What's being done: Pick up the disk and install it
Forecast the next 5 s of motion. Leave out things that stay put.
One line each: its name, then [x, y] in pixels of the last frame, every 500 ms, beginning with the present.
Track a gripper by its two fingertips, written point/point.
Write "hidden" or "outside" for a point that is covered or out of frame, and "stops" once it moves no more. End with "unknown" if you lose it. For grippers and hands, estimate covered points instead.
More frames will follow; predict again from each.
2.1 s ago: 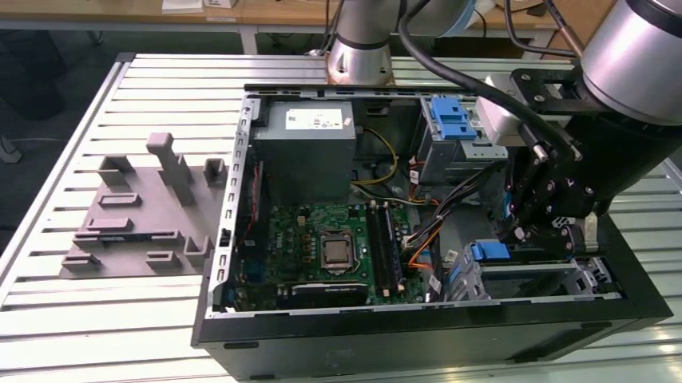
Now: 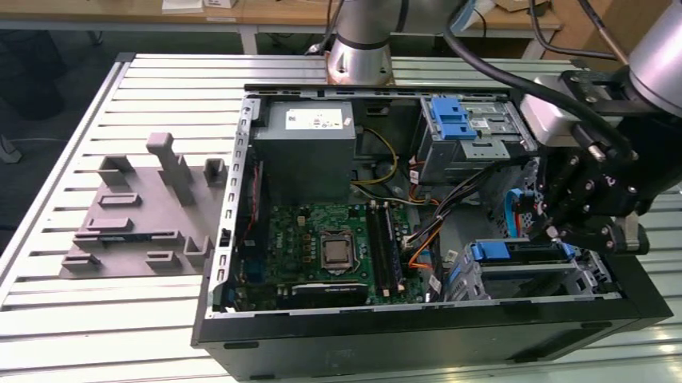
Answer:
gripper: [538, 235]/[538, 235] [547, 233]/[548, 233] [547, 227]/[548, 228] [549, 223]/[549, 224] [553, 222]/[553, 222] [551, 218]/[552, 218] [549, 214]/[549, 214] [548, 212]/[548, 213] [548, 212]/[548, 213] [546, 208]/[549, 214] [544, 206]/[548, 213]

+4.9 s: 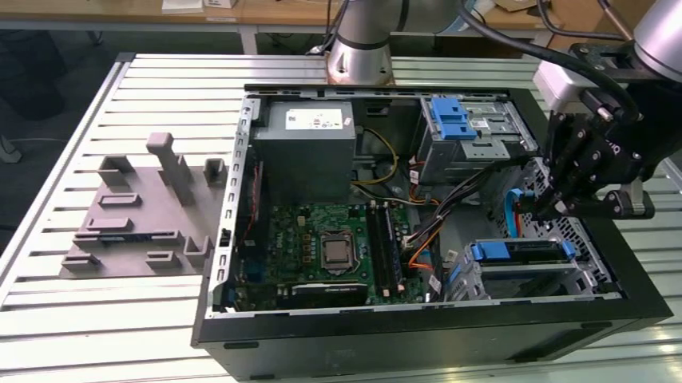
gripper: [545, 206]/[548, 213] [542, 203]/[548, 215] [540, 203]/[546, 215] [539, 203]/[544, 214] [538, 204]/[543, 215] [537, 206]/[543, 216] [539, 209]/[541, 214] [539, 210]/[542, 215] [542, 218]/[545, 224] [543, 225]/[545, 230] [543, 231]/[546, 236]

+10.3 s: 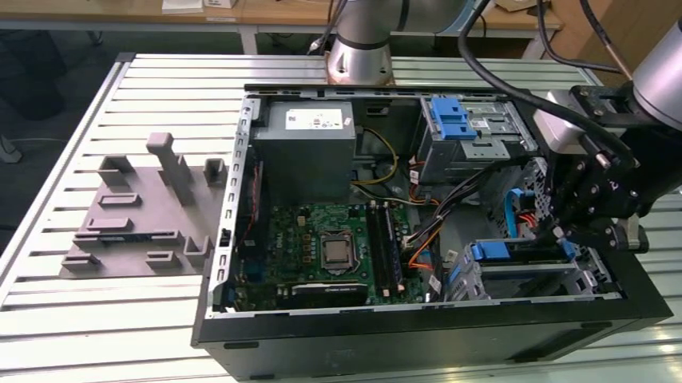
gripper: [545, 232]/[548, 239] [547, 235]/[547, 235] [547, 234]/[548, 235] [546, 234]/[547, 235] [545, 234]/[545, 235] [538, 235]/[539, 235] [531, 235]/[532, 236] [532, 234]/[532, 234] [536, 229]/[537, 229] [540, 225]/[540, 225] [534, 225]/[534, 225]

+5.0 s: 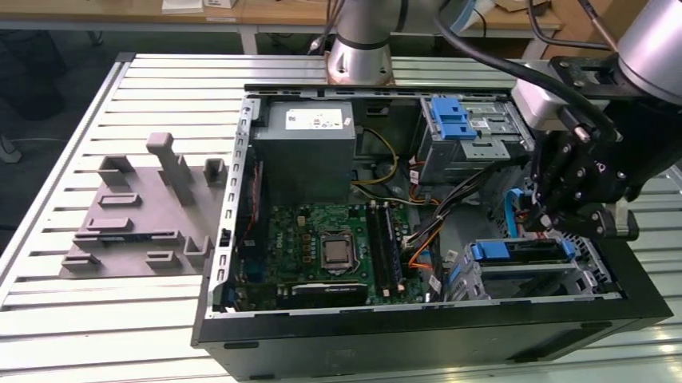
gripper: [534, 225]/[534, 225] [528, 225]/[528, 226] [529, 222]/[529, 222] [532, 216]/[532, 217] [532, 207]/[532, 208] [530, 197]/[530, 198] [527, 191]/[527, 191] [526, 189]/[526, 189] [526, 186]/[526, 187] [525, 186]/[526, 187] [524, 187]/[527, 193]

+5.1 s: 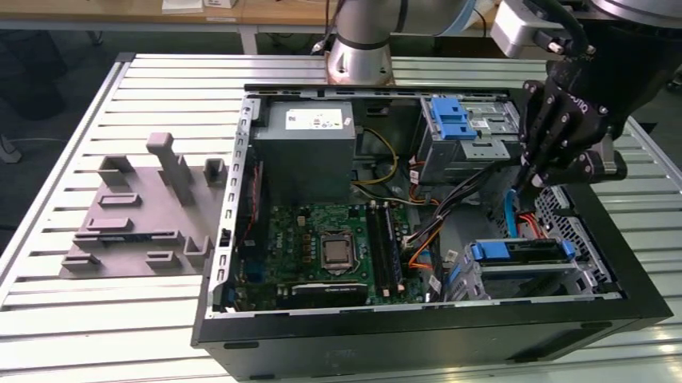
gripper: [524, 188]/[527, 194] [524, 194]/[527, 199] [523, 196]/[526, 202] [521, 196]/[527, 207] [520, 202]/[522, 207] [519, 209]/[521, 214] [520, 220]/[522, 224] [524, 224]/[527, 228] [526, 229]/[528, 234] [525, 235]/[528, 239] [525, 235]/[527, 240]

